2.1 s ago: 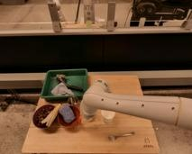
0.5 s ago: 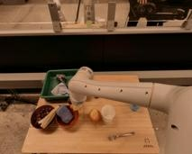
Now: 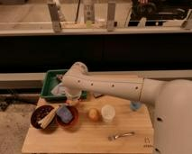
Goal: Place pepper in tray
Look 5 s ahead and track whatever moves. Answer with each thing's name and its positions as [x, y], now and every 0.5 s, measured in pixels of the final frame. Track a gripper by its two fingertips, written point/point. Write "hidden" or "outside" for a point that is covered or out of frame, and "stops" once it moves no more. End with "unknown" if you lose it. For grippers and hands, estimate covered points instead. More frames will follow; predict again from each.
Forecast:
red chili pepper: [74, 102] [70, 101] [69, 93] [68, 85] [70, 77] [72, 72] [72, 73] [78, 80] [83, 87] [84, 88] [84, 88]
robot's right gripper: [71, 100]/[70, 99] [70, 98]/[70, 96] [68, 93]/[68, 92] [69, 84]/[68, 82] [71, 75]/[71, 74] [73, 74]/[72, 66] [74, 80]/[73, 62] [72, 81]/[70, 63] [70, 81]/[66, 63] stops

